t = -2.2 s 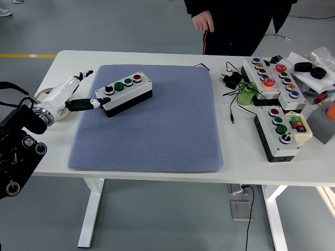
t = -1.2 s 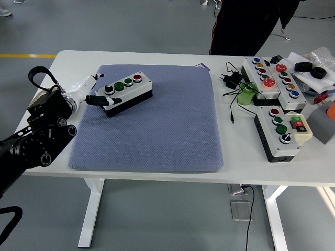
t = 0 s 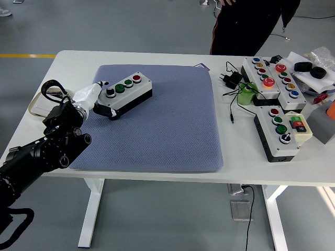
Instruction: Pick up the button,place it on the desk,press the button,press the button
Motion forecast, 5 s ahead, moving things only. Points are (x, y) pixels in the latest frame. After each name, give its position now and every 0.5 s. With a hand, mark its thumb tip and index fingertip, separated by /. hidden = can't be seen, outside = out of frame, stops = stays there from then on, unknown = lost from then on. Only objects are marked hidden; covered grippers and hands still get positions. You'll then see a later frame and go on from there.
grey four-button control box: (125, 95) (125, 95) (126, 93) (126, 93) (126, 93) (129, 92) (141, 97) (154, 104) (161, 108) (157, 110) (155, 108)
left robot hand: (119, 113)/(108, 83) (119, 110)/(106, 87) (119, 107)/(106, 86) (118, 105)/(105, 84) (117, 106)/(104, 86) (123, 102)/(108, 82) (134, 105)/(119, 84) (144, 111)/(132, 90) (150, 115)/(139, 92) (146, 120)/(136, 96) (142, 120)/(134, 94)

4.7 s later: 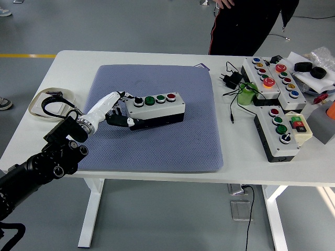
left robot hand: (143, 122)/(135, 97) (142, 118)/(133, 93) (139, 127)/(132, 100) (137, 123)/(134, 94) (135, 120)/(132, 89) (133, 95)/(127, 61) (141, 93)/(142, 68) (148, 96)/(155, 79) (152, 105)/(160, 93) (150, 109)/(158, 98) (147, 111)/(155, 100)

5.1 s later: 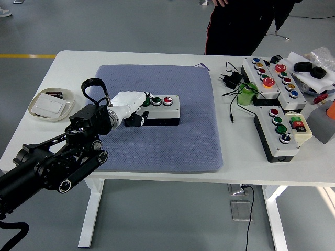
grey four-button control box: (151, 110) (151, 110) (151, 110) (151, 110) (152, 110) (152, 110) (151, 111) (149, 110) (149, 110) (145, 106) (127, 90)
left robot hand: (147, 112)/(155, 100) (148, 102)/(155, 90) (158, 101)/(165, 89) (160, 107)/(168, 97) (160, 111)/(168, 100) (160, 112)/(168, 101) (157, 112)/(165, 99) (145, 94)/(144, 78) (112, 66)/(97, 46) (43, 49)/(43, 48) (15, 51)/(29, 56)
human hand on the right: (228, 4)/(224, 6) (227, 3)/(223, 5) (232, 2)/(228, 5) (232, 1)/(228, 3) outside outside outside (220, 13)/(218, 17) (200, 44)/(202, 52) (174, 93)/(172, 109) (152, 77)/(150, 89)

